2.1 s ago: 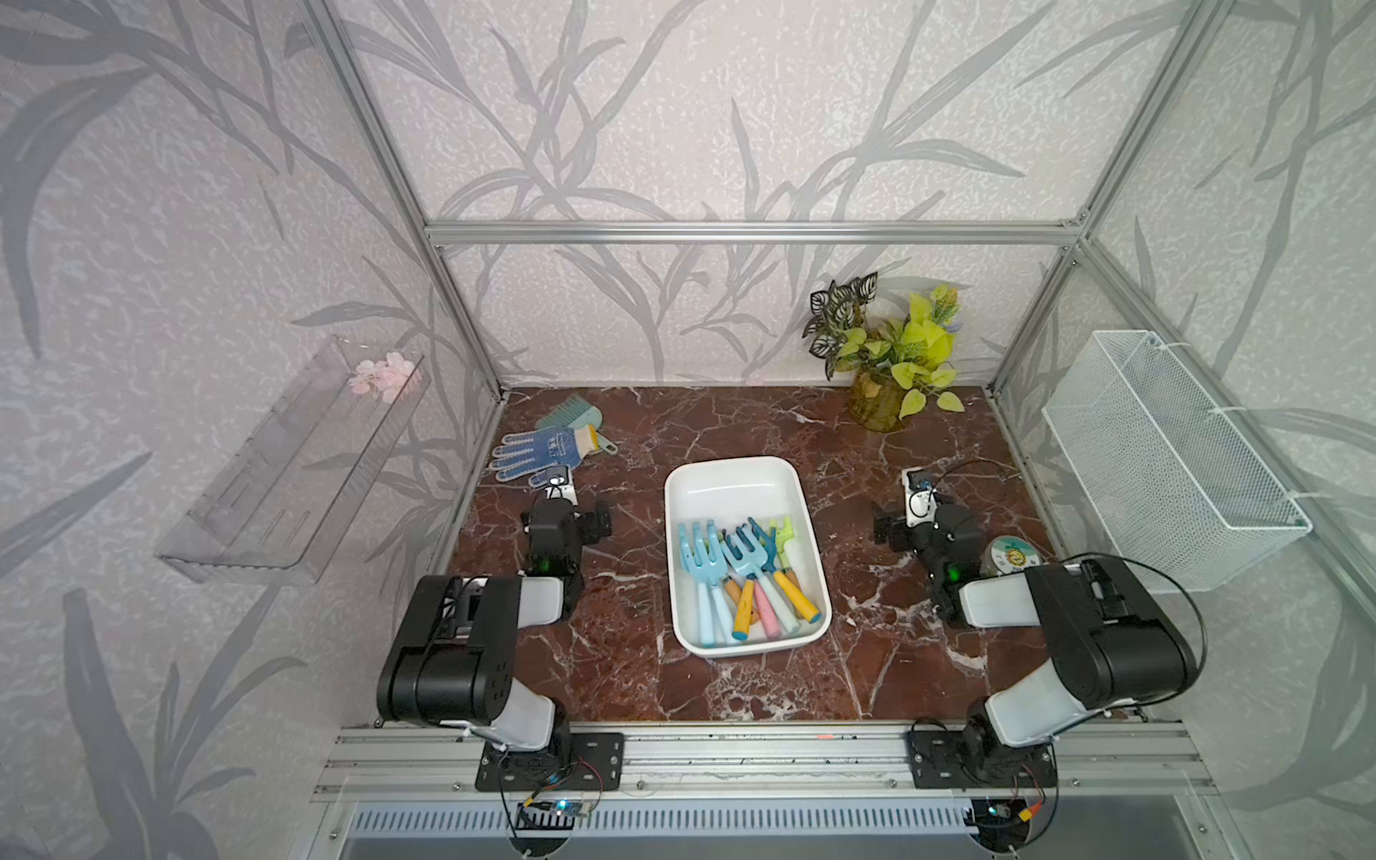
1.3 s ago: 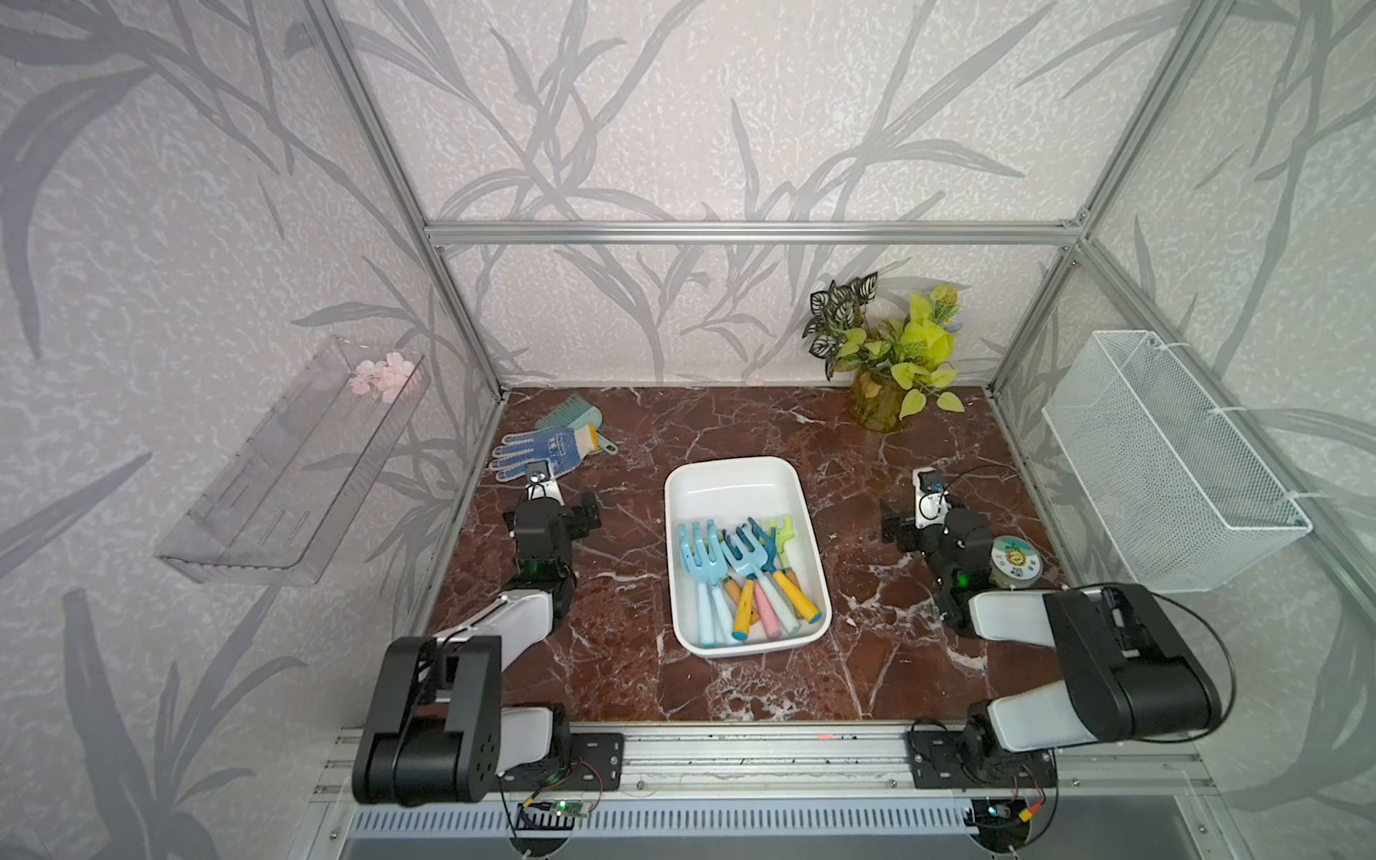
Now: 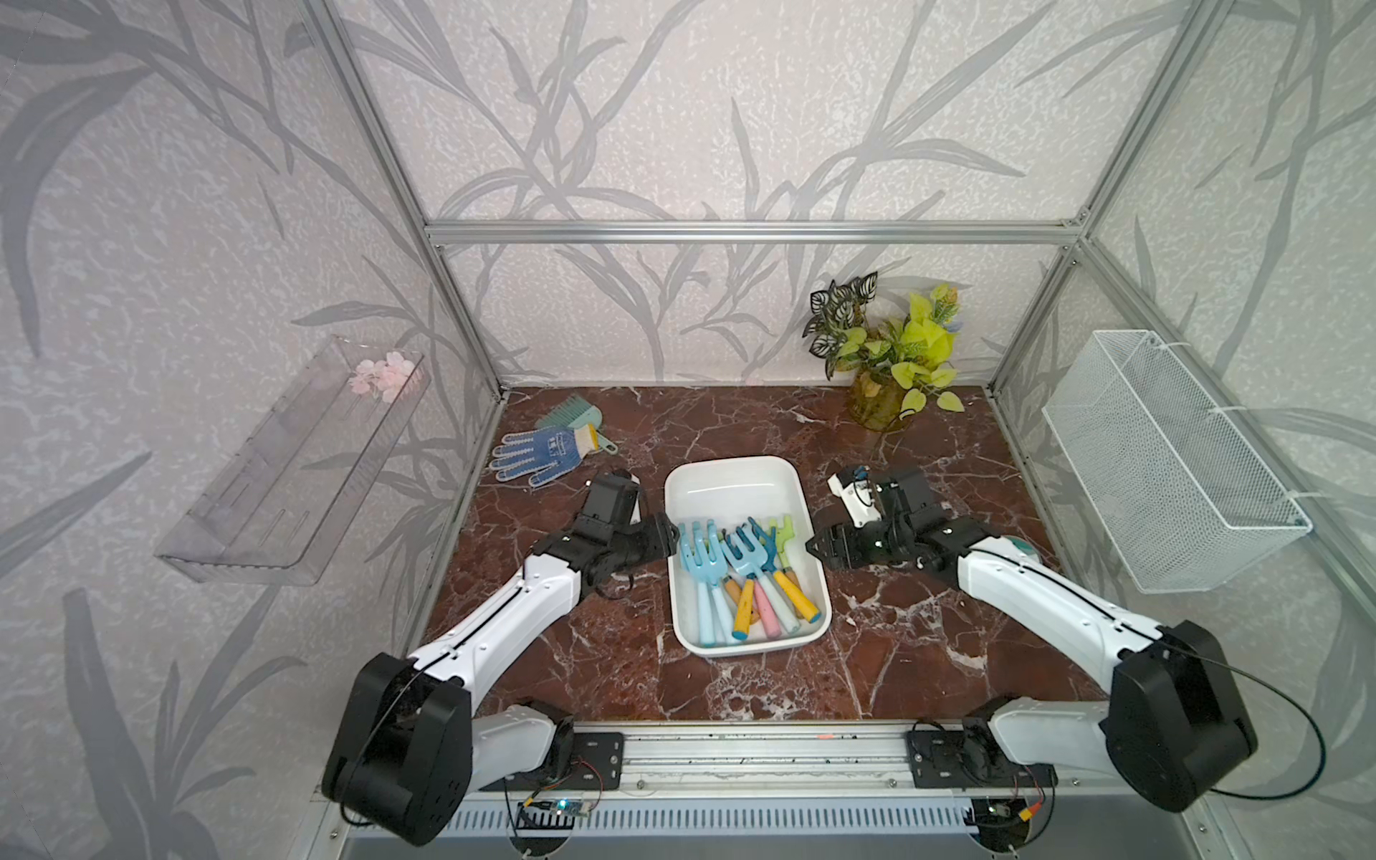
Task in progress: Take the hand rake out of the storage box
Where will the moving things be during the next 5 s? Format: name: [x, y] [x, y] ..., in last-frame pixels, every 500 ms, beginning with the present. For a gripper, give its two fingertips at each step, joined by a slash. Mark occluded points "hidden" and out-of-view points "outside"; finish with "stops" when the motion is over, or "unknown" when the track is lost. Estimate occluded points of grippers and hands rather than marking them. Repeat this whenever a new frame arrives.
white storage box: [744, 555] [744, 555] [744, 555] [747, 545] [750, 535] [756, 521] [758, 508] stops
light blue hand fork: [709, 578] [709, 578] [709, 578] [714, 568] [718, 557] [724, 541] [726, 526] stops
light blue hand fork: [699, 578] [699, 578] [699, 578] [704, 565] [709, 553] [715, 538] [717, 524] stops
light blue hand rake: [759, 578] [759, 578] [759, 578] [761, 570] [763, 561] [769, 545] [771, 531] stops
dark blue hand rake: [776, 568] [776, 568] [776, 568] [779, 561] [783, 555] [787, 539] [788, 525] stops
robot's left gripper: [648, 544]/[678, 534] [655, 565]/[677, 560] [666, 560]/[676, 558] [671, 541]/[676, 540] [681, 524]/[685, 524] [689, 508]/[694, 508] [687, 496]/[691, 495] [659, 479]/[708, 473] [676, 510]/[725, 511] [703, 526]/[744, 528] [721, 527]/[744, 528]
robot's right gripper: [807, 546]/[837, 539] [814, 544]/[844, 540] [809, 547]/[846, 542] [815, 550]/[850, 544] [819, 549]/[854, 543] [825, 547]/[860, 540] [828, 545]/[865, 537] [820, 545]/[865, 533] [821, 532]/[869, 523] [861, 523]/[912, 525] [875, 525]/[920, 528]

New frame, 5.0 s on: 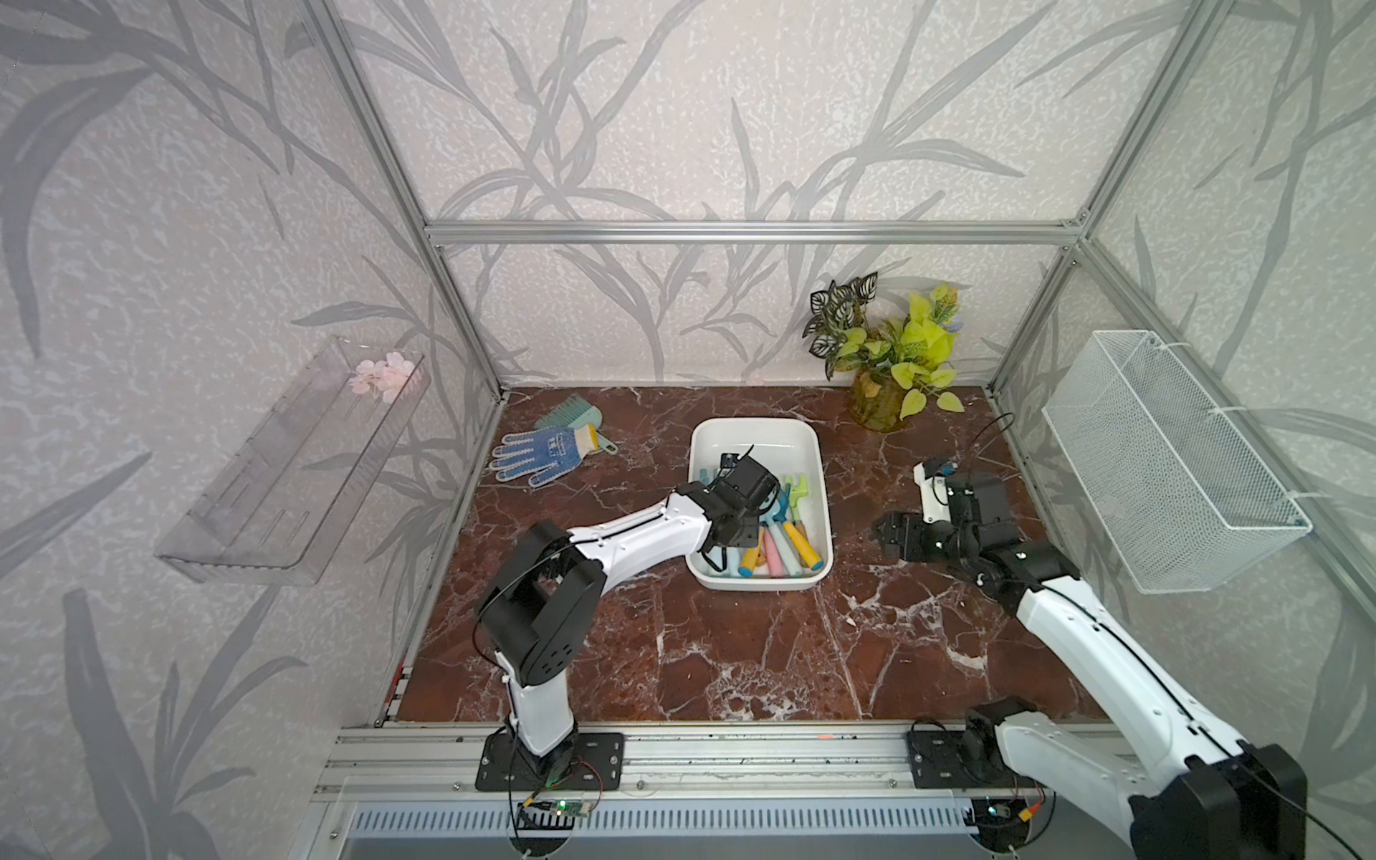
light blue hand fork: [725, 520] [725, 520] [725, 520] [724, 517] [715, 496] [694, 489] [673, 482] [653, 475] [651, 480] stops
robot's left gripper: [721, 527]/[744, 528] [722, 530]/[741, 531] [727, 531]/[736, 531] [727, 522]/[736, 522] [708, 482]/[717, 483] [639, 479]/[648, 479] [642, 483]/[650, 483] [649, 473]/[657, 474] [648, 480]/[655, 480] [650, 487]/[658, 487] [627, 490]/[672, 490]
robot's right gripper: [875, 526]/[919, 528] [875, 529]/[917, 532] [873, 529]/[914, 532] [872, 530]/[913, 533] [867, 531]/[909, 534] [859, 536]/[900, 539] [854, 538]/[893, 541] [852, 538]/[891, 541] [851, 541]/[891, 543] [851, 543]/[892, 545] [849, 533]/[883, 535]

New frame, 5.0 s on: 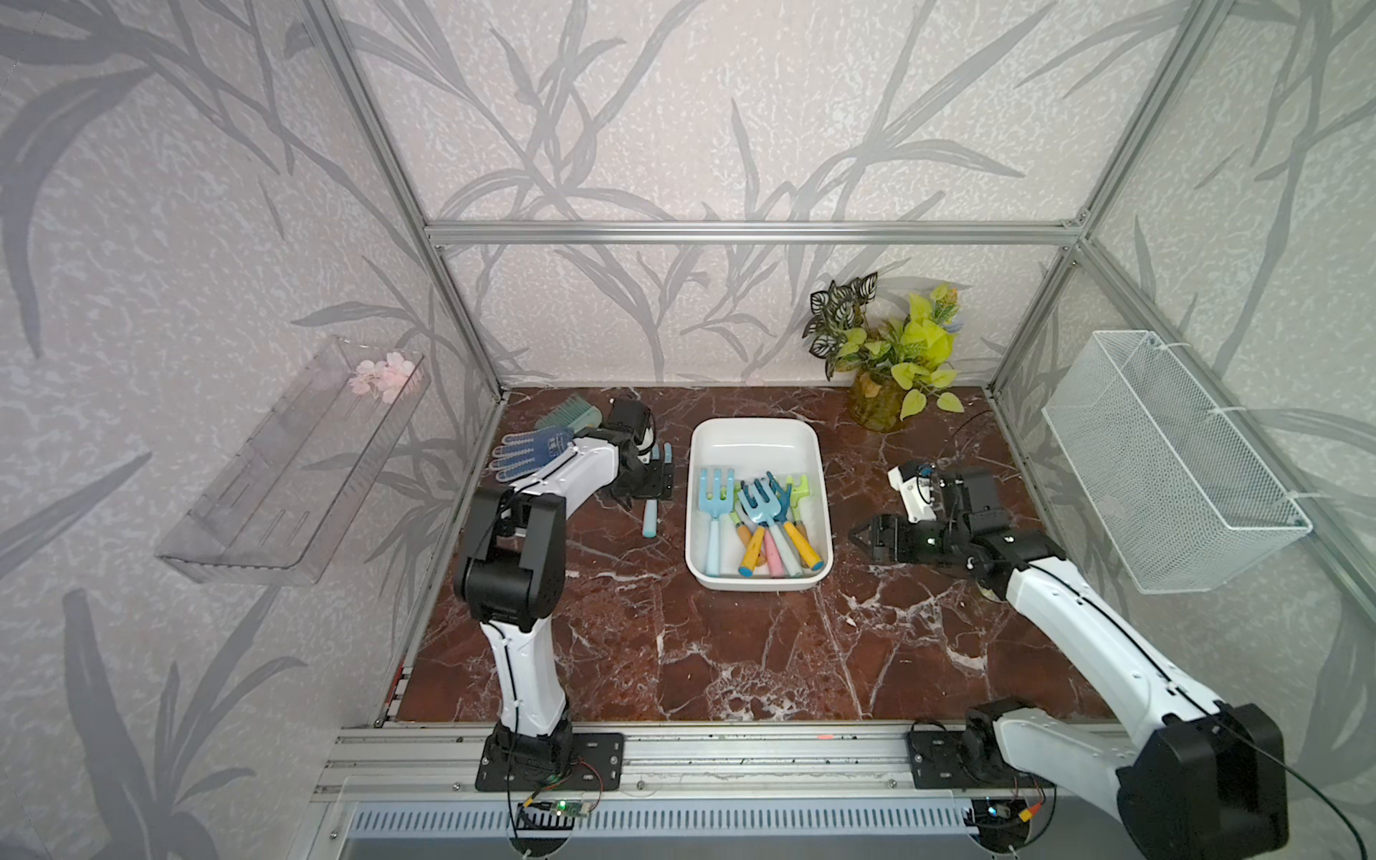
light blue hand fork: [716, 518] [716, 518] [716, 518] [716, 518] [716, 518] [717, 518] [721, 518] [736, 501] [771, 476] [840, 476] [853, 488]
robot's left gripper: [629, 490]/[672, 491] [627, 523]/[677, 522] [623, 540]/[674, 536] [613, 545]/[664, 540] [613, 547]/[664, 541] [614, 549]/[665, 543] [614, 549]/[665, 543] [614, 550]/[665, 544] [618, 547]/[669, 540] [628, 541]/[678, 536] [633, 541]/[684, 537]
robot's right gripper: [850, 535]/[885, 537] [787, 524]/[816, 519] [713, 526]/[753, 517] [699, 541]/[734, 533] [702, 533]/[727, 529] [707, 526]/[724, 524] [709, 527]/[719, 526] [721, 514]/[731, 513] [763, 479]/[774, 479] [841, 485]/[851, 485] [847, 499]/[857, 499]

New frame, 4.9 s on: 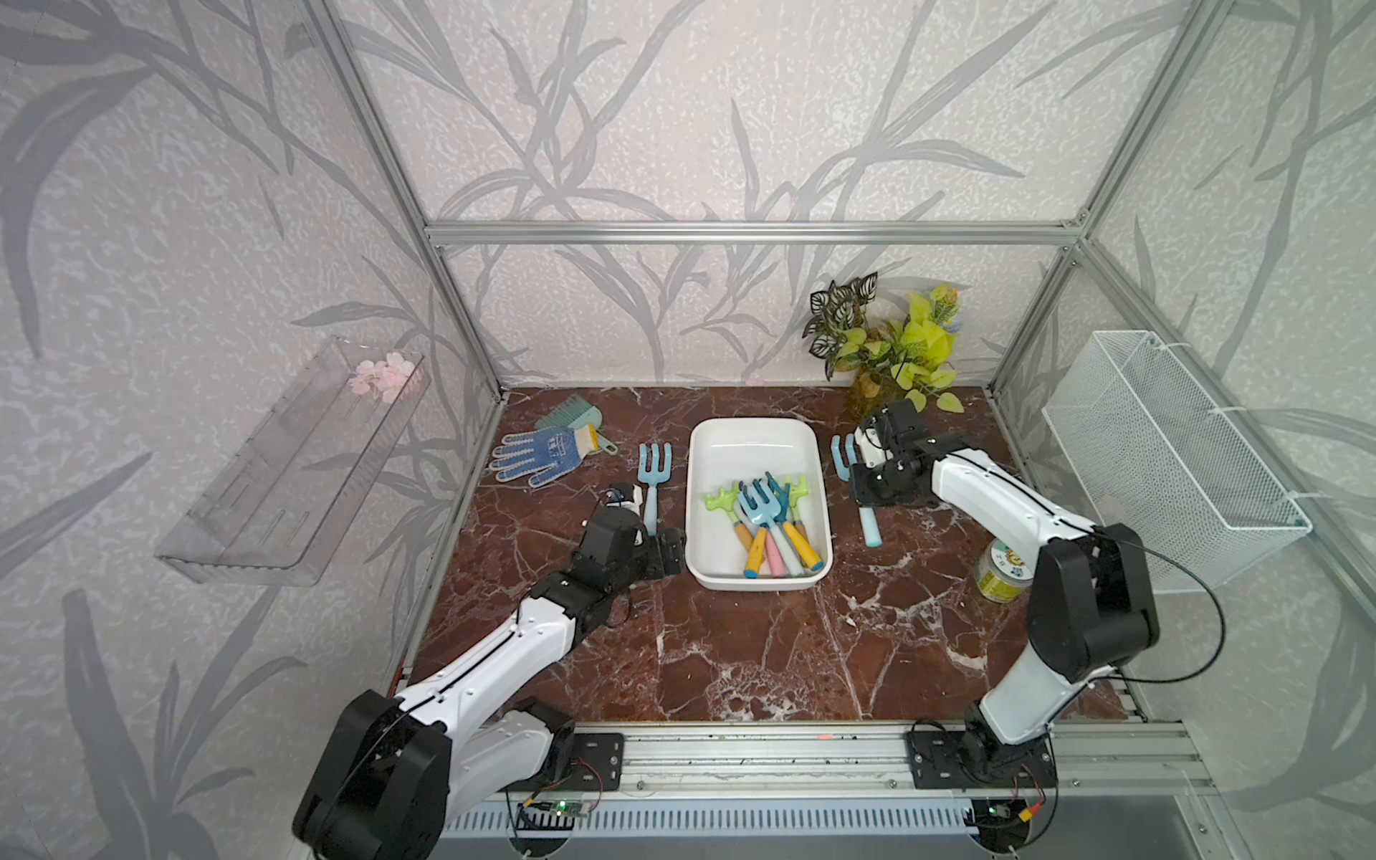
robot's right gripper: [851, 495]/[862, 495] [837, 491]/[847, 491] [842, 495]/[851, 496] [837, 491]/[860, 492] [836, 481]/[880, 478] [805, 523]/[835, 509] [787, 551]/[809, 539] [770, 567]/[795, 552] [764, 556]/[787, 543] stops

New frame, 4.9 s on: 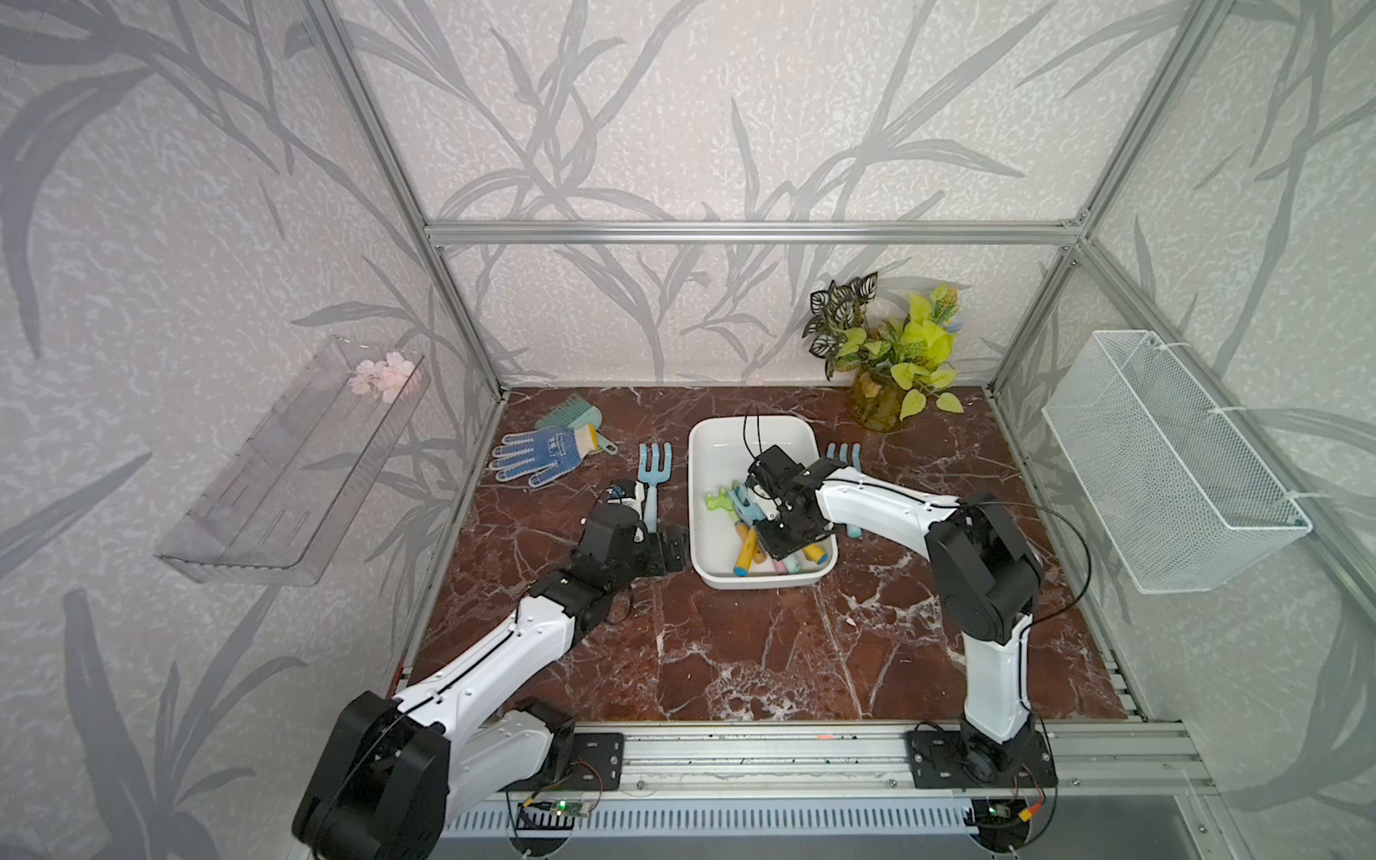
light blue hand rake: [765, 525] [770, 522] [776, 499] [757, 462] [742, 462] [729, 462] [709, 474] [685, 482] [648, 482] [611, 482] [612, 485]
robot's left gripper: [636, 537]/[687, 534] [638, 537]/[688, 533] [676, 514]/[720, 509] [718, 477]/[742, 473] [731, 466]/[745, 464] [738, 462]/[743, 461] [730, 474]/[734, 473] [692, 481]/[699, 480] [644, 482]/[653, 484] [603, 480]/[612, 482] [610, 484]/[618, 486]
robot's right gripper: [768, 553]/[783, 545] [779, 554]/[791, 549] [772, 526]/[784, 524] [752, 494]/[759, 495] [734, 488]/[735, 491] [727, 494]/[729, 497] [728, 488]/[730, 494] [767, 503]/[784, 499] [806, 521]/[832, 513] [820, 531]/[847, 524] [822, 534]/[849, 527]

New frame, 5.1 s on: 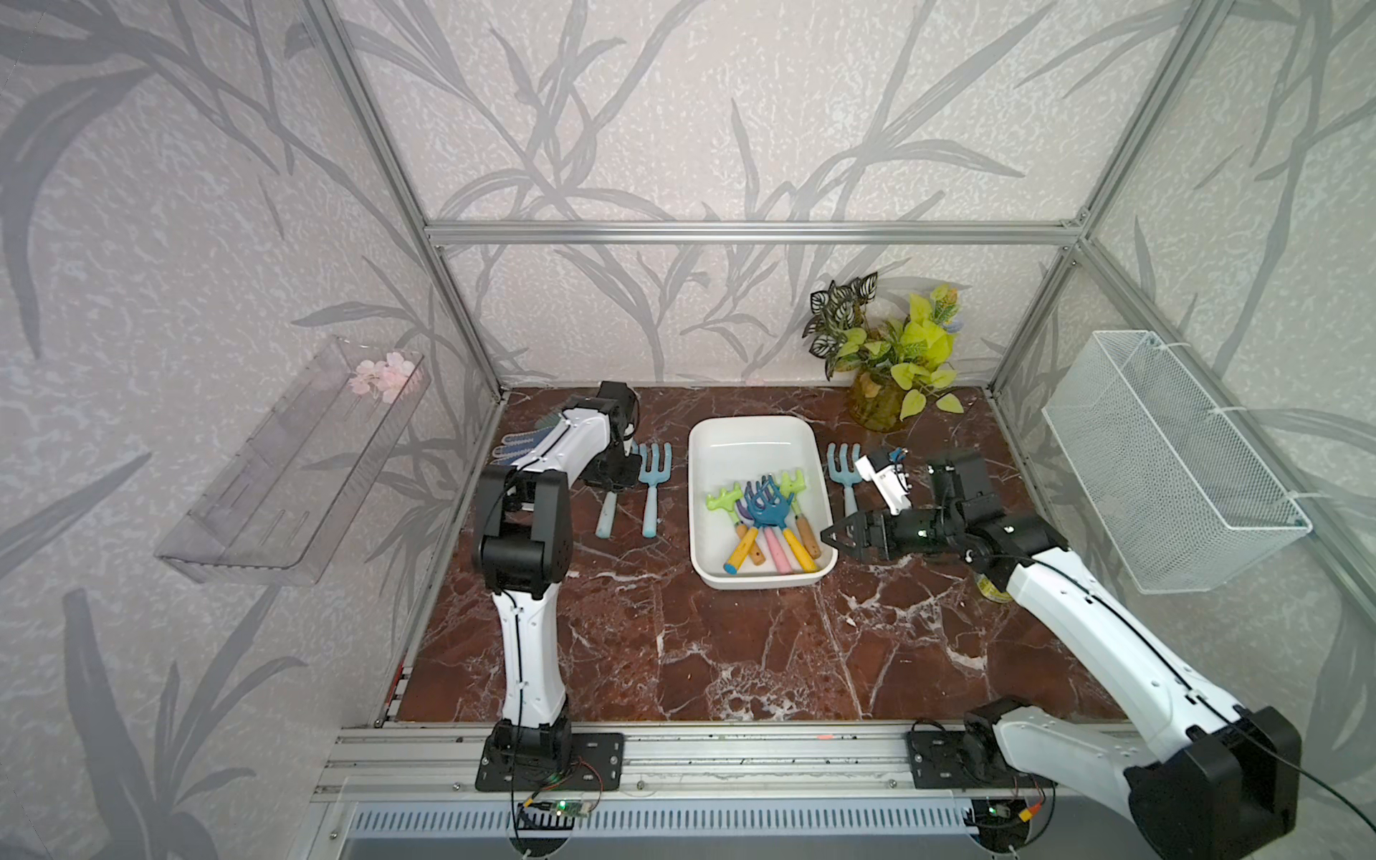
robot's left gripper: [610, 488]/[619, 490] [609, 487]/[617, 488] [608, 493]/[618, 494] [593, 483]/[629, 487] [609, 479]/[651, 483] [641, 546]/[680, 545] [649, 554]/[687, 554] [661, 541]/[698, 539] stops
robot's right gripper: [823, 535]/[849, 528] [823, 536]/[850, 530] [824, 539]/[851, 533] [829, 539]/[858, 534] [812, 530]/[841, 521] [795, 539]/[825, 524] [783, 544]/[807, 531] [780, 544]/[801, 533] [778, 544]/[794, 536] [778, 542]/[788, 537] [778, 518]/[788, 514]

